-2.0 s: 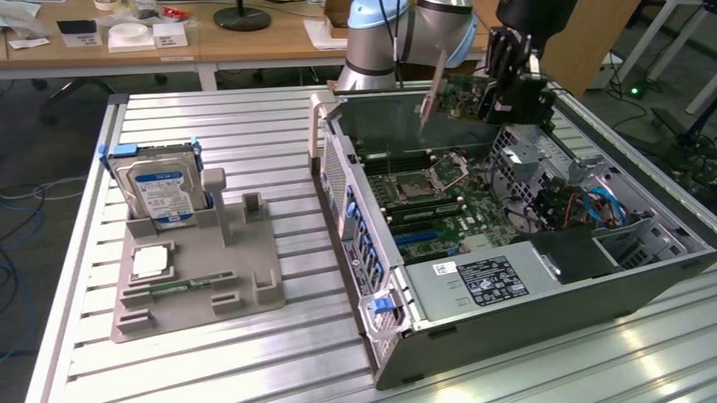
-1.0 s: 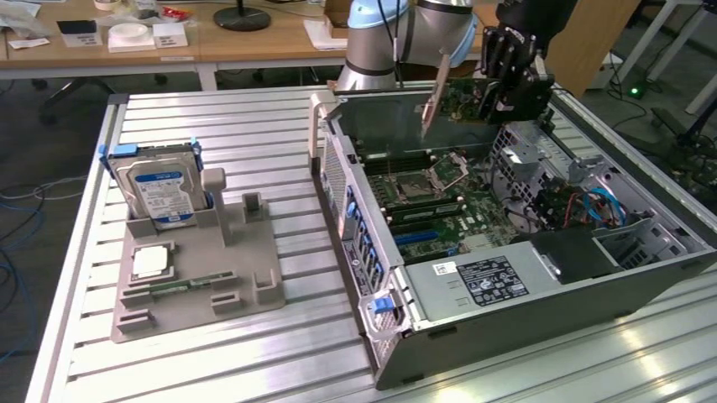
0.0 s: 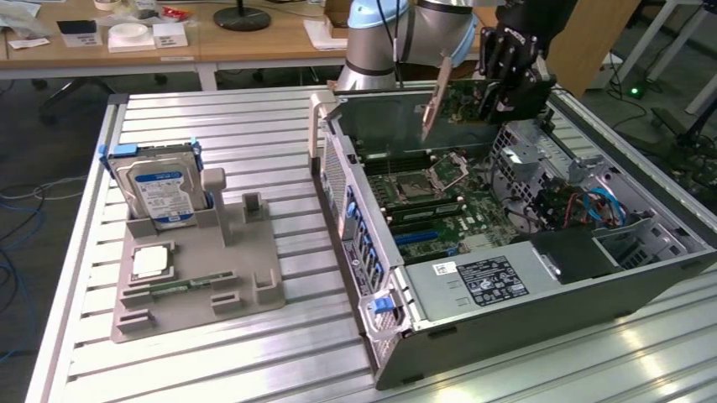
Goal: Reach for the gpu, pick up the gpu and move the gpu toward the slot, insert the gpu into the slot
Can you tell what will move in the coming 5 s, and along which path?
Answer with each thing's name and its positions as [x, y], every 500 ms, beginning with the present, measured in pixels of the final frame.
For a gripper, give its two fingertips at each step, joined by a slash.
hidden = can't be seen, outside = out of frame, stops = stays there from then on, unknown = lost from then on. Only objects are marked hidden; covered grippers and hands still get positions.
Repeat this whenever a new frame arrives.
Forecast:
green graphics card: [488, 101] [488, 103] [487, 106] [486, 108] [486, 110] [485, 112] [482, 116] [478, 121] [477, 122] [473, 125] [470, 130]
gripper: [486, 113]/[492, 122] [485, 116]/[491, 125] [484, 118]/[490, 127] [483, 120]/[489, 128] [482, 123]/[488, 131] [481, 125]/[487, 134] [480, 129]/[486, 137] [477, 132]/[484, 140] [475, 133]/[482, 141] [471, 135]/[477, 144] [469, 140]/[475, 149]

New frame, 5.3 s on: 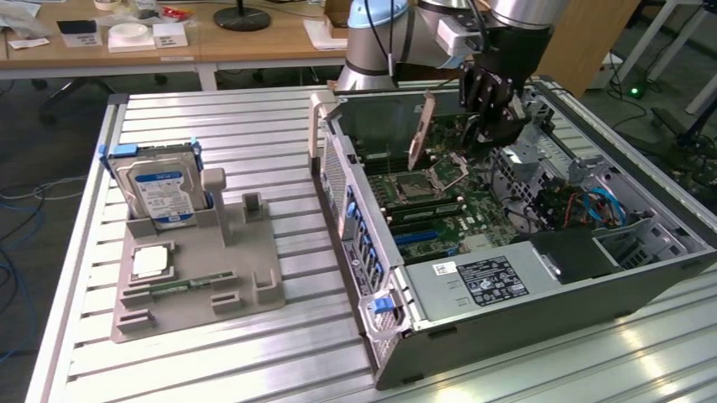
green graphics card: [468, 133] [467, 135] [466, 137] [465, 141] [463, 145] [461, 148] [459, 151] [457, 154] [453, 159] [451, 162] [450, 165]
gripper: [468, 142]/[474, 151] [467, 143]/[473, 152] [464, 145]/[470, 154] [465, 150]/[470, 159] [464, 154]/[470, 163] [460, 156]/[466, 165] [461, 161]/[466, 170] [458, 164]/[464, 173] [454, 168]/[460, 177] [453, 172]/[458, 181] [452, 174]/[458, 183]

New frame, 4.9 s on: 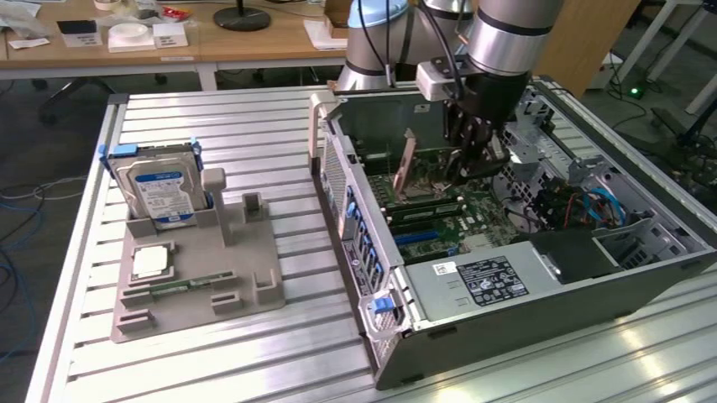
green graphics card: [450, 165] [449, 168] [448, 171] [446, 173] [444, 176] [441, 180] [438, 183] [435, 187] [433, 190] stops
gripper: [452, 174]/[458, 183] [451, 177]/[457, 187] [450, 180]/[455, 189] [449, 181]/[455, 190] [446, 183]/[451, 192] [443, 186]/[448, 195] [439, 189]/[444, 199] [438, 194]/[443, 203] [437, 197]/[442, 207] stops

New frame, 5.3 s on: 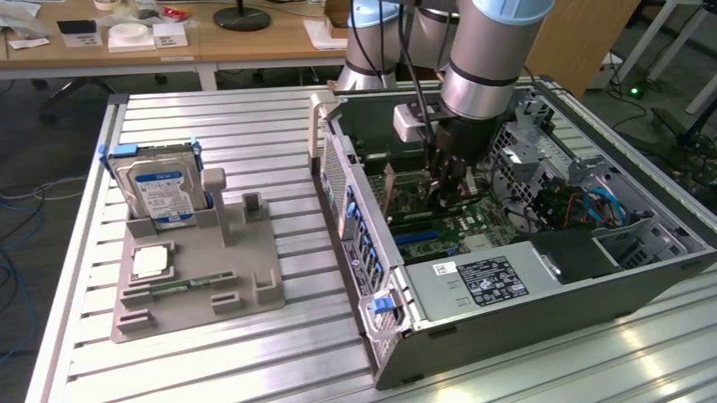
green graphics card: [429, 196] [427, 199] [425, 202] [423, 205] [422, 208] [420, 211] [419, 213] [418, 216] stops
gripper: [433, 203]/[438, 212] [434, 206]/[439, 215] [431, 208]/[436, 218] [430, 211]/[435, 221] [426, 214]/[431, 224] [425, 218]/[429, 228] [423, 221]/[427, 231] [421, 224]/[425, 233] stops

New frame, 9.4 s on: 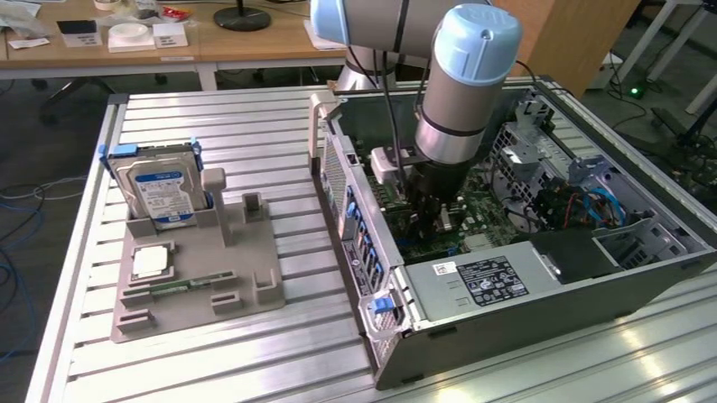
gripper: [414, 232]/[419, 241] [414, 233]/[418, 242] [414, 233]/[418, 243] [413, 235]/[417, 245] [413, 235]/[417, 245] [413, 235]/[417, 245] [414, 230]/[420, 243] [417, 223]/[423, 235] [420, 213]/[426, 226] [423, 206]/[429, 219] [424, 205]/[430, 217]

